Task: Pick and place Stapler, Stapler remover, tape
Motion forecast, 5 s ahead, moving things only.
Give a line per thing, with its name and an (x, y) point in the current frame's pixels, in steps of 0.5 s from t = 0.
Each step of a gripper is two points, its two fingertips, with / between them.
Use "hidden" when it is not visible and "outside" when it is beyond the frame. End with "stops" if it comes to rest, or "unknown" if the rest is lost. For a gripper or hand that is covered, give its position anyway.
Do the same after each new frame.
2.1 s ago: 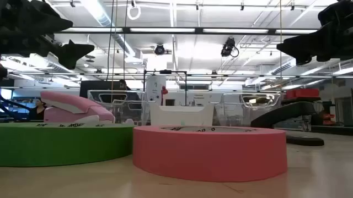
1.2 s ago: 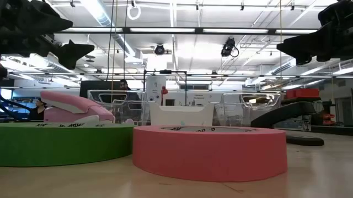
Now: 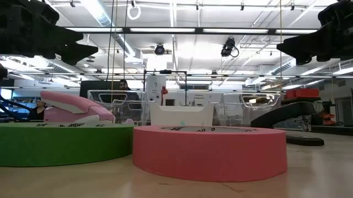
black stapler: (287, 124) (287, 124) (287, 124) (287, 124) (287, 124) (287, 124) (287, 124) (287, 124) (285, 127) (278, 131) (276, 132)
robot's left gripper: (97, 50)/(82, 37) (97, 50)/(82, 37) (97, 48)/(82, 34) (97, 47)/(82, 33) (97, 46)/(82, 32) (97, 42)/(83, 27) stops
robot's right gripper: (283, 43)/(277, 47) (283, 43)/(277, 47) (283, 40)/(277, 45) (287, 14)/(280, 24) (279, 26)/(273, 39) (267, 28)/(260, 42) (270, 48)/(267, 62) (287, 83)/(289, 100) (294, 88)/(296, 109) (294, 99)/(298, 114) (285, 107)/(290, 120)

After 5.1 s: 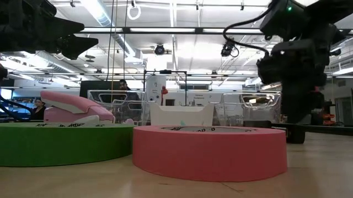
black stapler: (275, 132) (275, 132) (274, 131) (270, 119) (254, 79) (243, 65) (242, 84) (241, 102) (243, 104) (241, 101) (240, 102)
robot's left gripper: (97, 41)/(83, 28) (97, 41)/(83, 28) (97, 41)/(83, 28) (97, 41)/(83, 28) (97, 41)/(83, 28) (97, 42)/(83, 29) (97, 42)/(83, 29) (98, 43)/(83, 31) (98, 44)/(84, 32) (98, 44)/(84, 32) (98, 47)/(84, 36)
robot's right gripper: (282, 116)/(289, 127) (267, 127)/(276, 138) (278, 138)/(281, 141) (271, 118)/(273, 121) (254, 62)/(256, 65) (244, 66)/(246, 67) (245, 83)/(248, 84) (242, 101)/(244, 100) (245, 100)/(247, 99) (239, 89)/(241, 88) (244, 98)/(245, 95)

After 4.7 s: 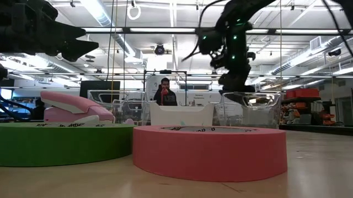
black stapler: (239, 100) (240, 103) (242, 109) (242, 120) stops
robot's left gripper: (98, 45)/(84, 33) (98, 48)/(84, 36) (98, 48)/(84, 36) (98, 48)/(84, 36) (98, 48)/(84, 36) (98, 47)/(84, 35) (97, 41)/(82, 24) (95, 35)/(75, 12) stops
robot's right gripper: (239, 91)/(241, 89) (245, 100)/(245, 98) (246, 104)/(247, 100) (242, 107)/(243, 100) (232, 81)/(235, 79) (210, 63)/(211, 64) (209, 81)/(210, 82) (201, 95)/(201, 98) (200, 95)/(197, 101) (203, 104)/(199, 108) (198, 130)/(194, 129)

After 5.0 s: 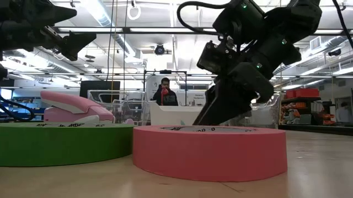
mint green staple remover: (192, 131) (192, 131) hidden (200, 107) (185, 84) (181, 72) (183, 71) hidden hidden hidden hidden
robot's right gripper: (198, 130)/(194, 129) (200, 136)/(198, 133) (198, 133)/(198, 133) (183, 106)/(183, 106) (173, 83)/(173, 83) (170, 66)/(170, 66) (174, 69)/(174, 69) (176, 70)/(177, 70) (168, 64)/(170, 66) (171, 66)/(172, 70) (192, 65)/(190, 73)

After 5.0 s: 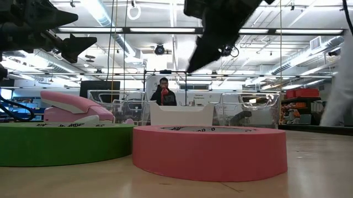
pink tape roll: (210, 153) (210, 153) (210, 153) (208, 153) (211, 155) (240, 141) (216, 78) (190, 51) (182, 46) (173, 40) (160, 30)
robot's left gripper: (96, 40)/(76, 18) (96, 40)/(76, 18) (96, 40)/(77, 19) (96, 42)/(77, 21) (96, 42)/(77, 21) (96, 42)/(77, 22) (97, 41)/(81, 20) (97, 32)/(82, 10) (97, 32)/(83, 10) (98, 35)/(88, 13) (102, 27)/(91, 2)
robot's right gripper: (192, 65)/(190, 73) (210, 76)/(205, 89) (217, 96)/(210, 108) (221, 119)/(212, 130) (222, 136)/(215, 142) (219, 138)/(218, 140) (207, 76)/(206, 79) (191, 49)/(192, 50) (185, 48)/(185, 49) (179, 39)/(179, 40) (161, 11)/(162, 13)

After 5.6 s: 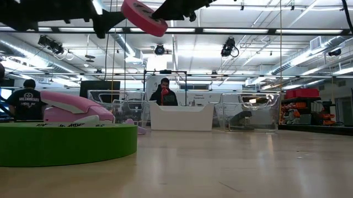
pink tape roll: (144, 18) (146, 24) (147, 29) (137, 49) (126, 78) (129, 94) (129, 100) (130, 105) (130, 111) (131, 118) (131, 123)
robot's left gripper: (130, 13)/outside (142, 23)/(145, 10) (143, 24)/(144, 19) (134, 47)/(137, 45) (124, 73)/(127, 71) (128, 93)/(131, 90) (128, 94)/(132, 90) (122, 98)/(132, 91) (123, 95)/(133, 88) (122, 94)/(132, 88) (139, 58)/(138, 41)
robot's right gripper: (154, 17)/(156, 18) (156, 19)/(157, 20) (158, 19)/(162, 20) (176, 17)/(183, 17) (179, 27)/(184, 29) (179, 30)/(183, 32) (179, 30)/(183, 32) (179, 30)/(183, 32) (180, 31)/(184, 33) (180, 31)/(184, 33) (182, 33)/(185, 35)

